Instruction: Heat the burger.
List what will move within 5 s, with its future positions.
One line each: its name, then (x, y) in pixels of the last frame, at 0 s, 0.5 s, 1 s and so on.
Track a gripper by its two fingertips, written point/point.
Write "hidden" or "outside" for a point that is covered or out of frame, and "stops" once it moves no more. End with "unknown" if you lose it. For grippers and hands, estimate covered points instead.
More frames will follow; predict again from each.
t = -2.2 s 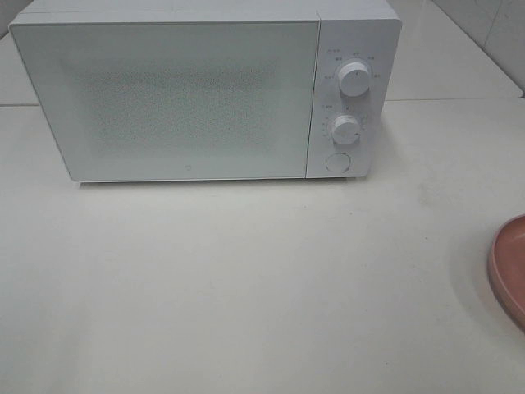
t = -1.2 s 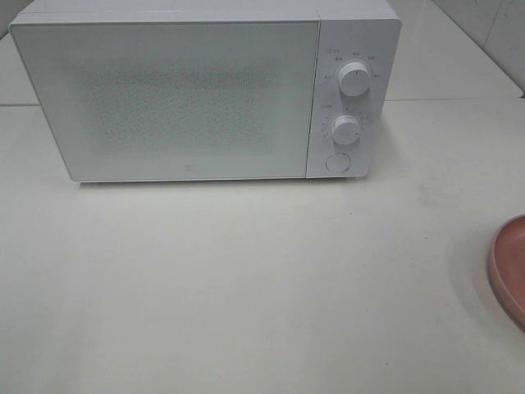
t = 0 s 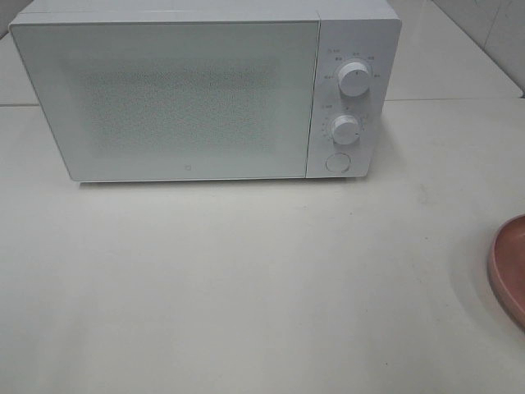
black robot gripper: outside outside (499, 93)/(504, 88) (452, 127)/(458, 122) (408, 160)/(413, 156) (380, 167)/(386, 164) (375, 160)/(381, 158) (385, 155)/(391, 152) (391, 174)/(395, 177) (379, 193)/(381, 199) (357, 191)/(358, 198)

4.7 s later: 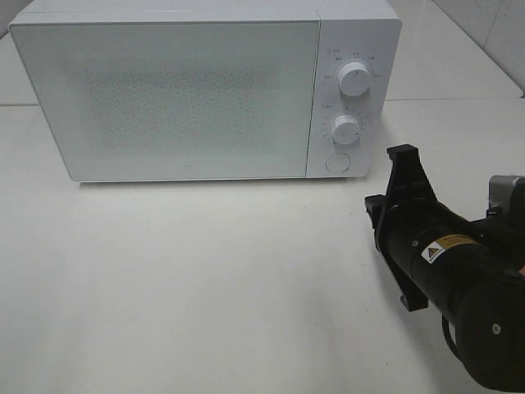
white microwave door: (174, 100) (174, 100) (174, 100) (174, 100) (174, 100) (174, 100) (173, 103) (168, 118) (144, 151) (91, 186) (58, 207)
black robot gripper: (369, 199)/(371, 204) (349, 186)/(350, 193) (349, 174)/(350, 180) (340, 168)/(341, 174) (337, 162)/(338, 167) (335, 161)/(336, 167) (335, 159)/(336, 165) (335, 159)/(336, 164) (335, 158)/(336, 164) (336, 155)/(337, 161) (336, 163)/(338, 168)

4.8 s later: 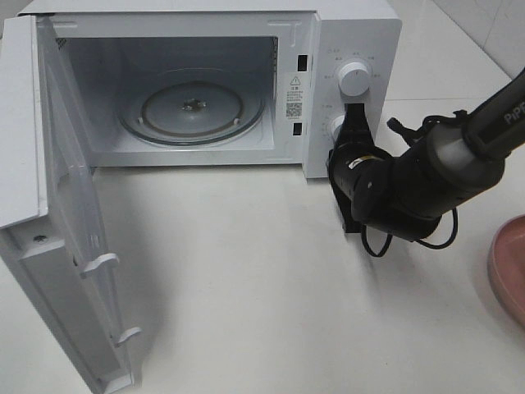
black robot gripper: (336, 154)/(337, 159) (337, 176)/(339, 181) (337, 199)/(341, 204) (356, 240)/(361, 242) (374, 282)/(381, 281) (441, 270)/(449, 268) (478, 261)/(505, 250) (483, 278)/(520, 263) (477, 291)/(520, 275) (463, 300)/(512, 282) (457, 308)/(509, 287)

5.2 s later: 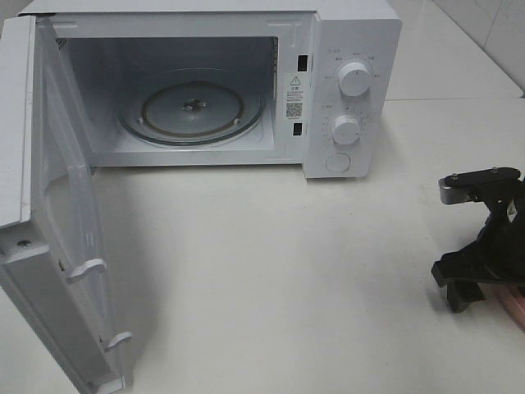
pink plate: (510, 269) (510, 269) (512, 272) (514, 271) (517, 269) hidden hidden hidden (510, 269) (493, 268) (457, 254)
burger: hidden hidden hidden hidden hidden hidden hidden hidden hidden (491, 224) (458, 210)
black robot gripper: (457, 310)/(509, 289) (474, 317)/(512, 297) (502, 309)/(511, 301) (509, 309)/(515, 303) (518, 313)/(523, 305) (522, 314)/(523, 306) (520, 309)/(523, 302) (518, 305)/(523, 298) (501, 312)/(507, 303) (480, 316)/(487, 303) (452, 304)/(457, 289)

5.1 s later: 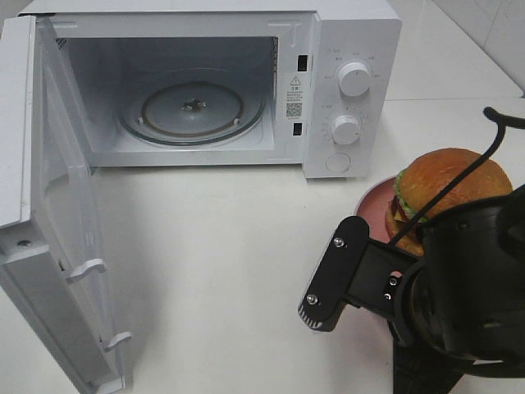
pink plate: (450, 250) (412, 234) (374, 218) (310, 216) (285, 225) (280, 220) (272, 205) (263, 185) (249, 162) (230, 149) (212, 144)
burger: (450, 207) (405, 193) (360, 179) (288, 186) (256, 199) (251, 196) (246, 180) (238, 160) (226, 136) (208, 123) (192, 119)
black robot gripper: (446, 300)/(450, 286) (418, 284)/(421, 269) (389, 268)/(391, 252) (344, 264)/(346, 248) (328, 265)/(330, 251) (328, 254)/(331, 240) (322, 238)/(325, 225) (312, 219)/(315, 205) (292, 195)/(295, 181) (268, 180)/(271, 167) (248, 174)/(251, 162)

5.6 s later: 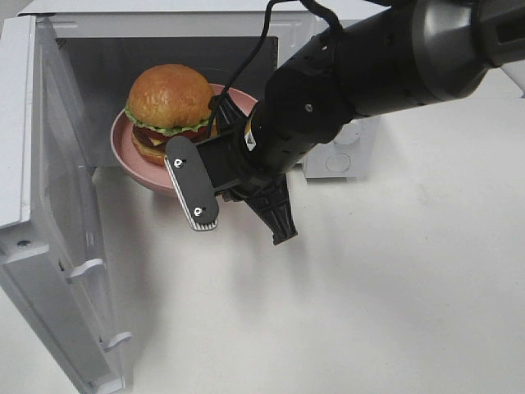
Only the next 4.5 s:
pink plate: (190, 140) (183, 129) (190, 115) (191, 106) (191, 98) (190, 93) (189, 90) (189, 89) (191, 93) (191, 94)
burger: (171, 115) (163, 107) (171, 89) (172, 81) (172, 75) stops
black robot gripper: (224, 167)/(226, 155) (208, 156)/(211, 146) (203, 141)/(205, 131) (200, 132)/(202, 122) (197, 124)/(198, 115) (195, 119)/(197, 110) (195, 116)/(196, 107) (195, 115)/(196, 105) (196, 129)/(198, 107) (195, 154)/(199, 103)

